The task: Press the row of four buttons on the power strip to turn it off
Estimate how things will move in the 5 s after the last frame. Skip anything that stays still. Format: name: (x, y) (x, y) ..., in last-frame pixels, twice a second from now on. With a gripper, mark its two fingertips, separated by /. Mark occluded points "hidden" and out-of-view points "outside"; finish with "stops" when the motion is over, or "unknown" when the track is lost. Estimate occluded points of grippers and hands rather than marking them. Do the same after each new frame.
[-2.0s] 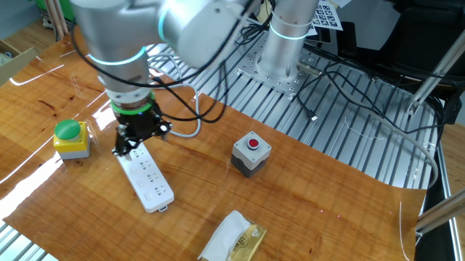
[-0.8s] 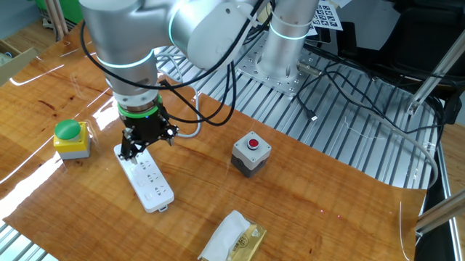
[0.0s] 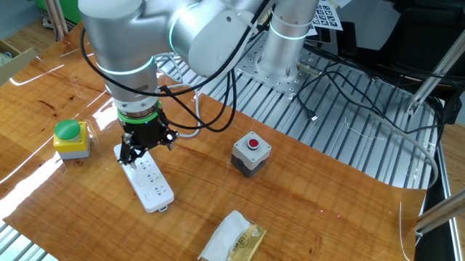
gripper: (135, 165)/(169, 148) (135, 168)/(169, 150) (135, 170)/(168, 153) (134, 169)/(167, 152) (134, 168)/(167, 150) (135, 169)/(168, 150) (139, 168)/(173, 149) (142, 171)/(176, 153) (141, 173)/(175, 155) (145, 173)/(174, 156) (143, 173)/(175, 152)

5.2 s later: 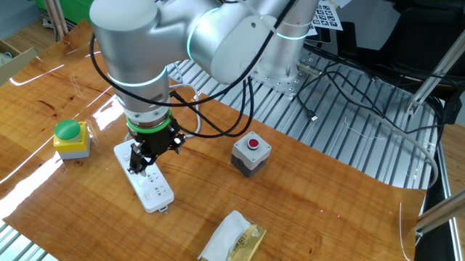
gripper: (143, 173)/(175, 152) (143, 175)/(174, 152) (145, 177)/(177, 156) (144, 181)/(177, 160) (143, 180)/(176, 160) (141, 179)/(174, 160) (142, 178)/(176, 159) (142, 180)/(176, 162) (142, 181)/(176, 164) (142, 181)/(176, 164) (140, 178)/(175, 159)

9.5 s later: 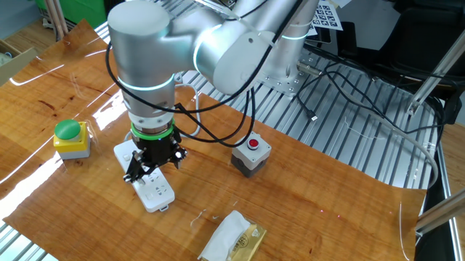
gripper: (143, 182)/(176, 166) (142, 183)/(176, 164) (146, 180)/(178, 159) (159, 186)/(183, 157) (172, 190)/(177, 162) (180, 187)/(171, 165) (180, 186)/(161, 163) (170, 185)/(149, 163) (161, 184)/(142, 160) (154, 185)/(138, 160) (154, 192)/(135, 161)

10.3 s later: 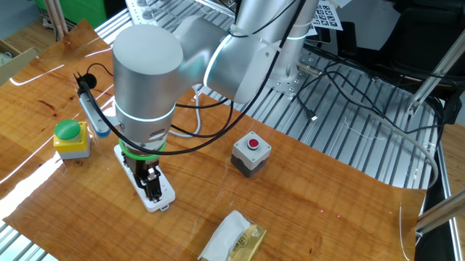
gripper: (150, 197)/(131, 166) (150, 195)/(132, 163) (148, 193)/(136, 158) (141, 194)/(146, 157) (143, 190)/(164, 157) (142, 187)/(174, 162) (146, 184)/(181, 165) (151, 187)/(186, 168) (153, 190)/(188, 173) (152, 191)/(187, 174) (150, 194)/(185, 176)

